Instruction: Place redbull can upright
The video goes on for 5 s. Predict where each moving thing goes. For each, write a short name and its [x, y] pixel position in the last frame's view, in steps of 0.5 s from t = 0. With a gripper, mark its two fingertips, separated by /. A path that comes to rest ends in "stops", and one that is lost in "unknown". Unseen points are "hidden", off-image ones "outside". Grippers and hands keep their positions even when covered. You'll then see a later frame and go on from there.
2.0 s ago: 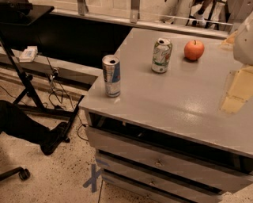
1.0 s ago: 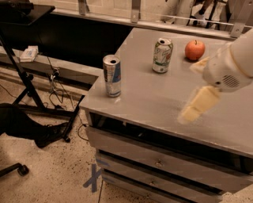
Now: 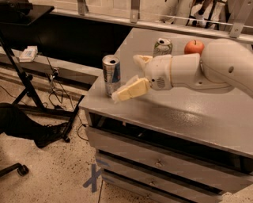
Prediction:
blue and silver Red Bull can: [112, 76] [112, 76] [112, 76] [112, 76] [112, 76] [112, 76] [111, 77] [110, 71] [108, 66] [104, 65] [92, 75]
robot gripper: [114, 98]/[134, 58] [106, 97]/[127, 57] [104, 101]/[127, 63] [99, 102]/[123, 64] [95, 103]/[118, 65] [97, 103]/[116, 70] [99, 96]/[111, 79] [100, 90]/[110, 73] [101, 83]/[110, 66] [99, 79]/[105, 63] [94, 82]/[93, 65]

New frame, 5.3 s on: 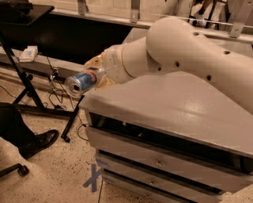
blue and silver Red Bull can: [85, 81] [87, 81] [85, 77] [86, 71] [87, 66] [87, 59] [87, 57] [89, 57] [89, 58] [100, 63] [105, 66]
robot gripper: [91, 84]/[85, 67] [92, 83]/[85, 65] [89, 77]/[80, 59] [87, 68]/[78, 54] [86, 58]/[77, 49] [84, 47]/[74, 45] [83, 42]/[73, 47] [84, 41]/[73, 50] [84, 42]/[73, 52] [97, 46]/[85, 56] [103, 49]/[91, 60]

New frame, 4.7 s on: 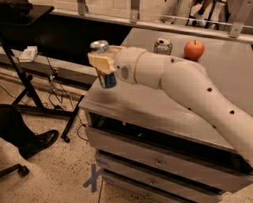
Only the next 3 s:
blue and silver Red Bull can: [103, 64] [106, 66] [107, 71] [107, 75] [108, 79] [108, 81] [107, 81]
robot gripper: [101, 48]/[89, 57] [104, 50]/[93, 61] [105, 55]/[94, 67] [105, 59]/[94, 73] [106, 63]/[95, 77] [110, 64]/[94, 83] [119, 61]/[90, 95]

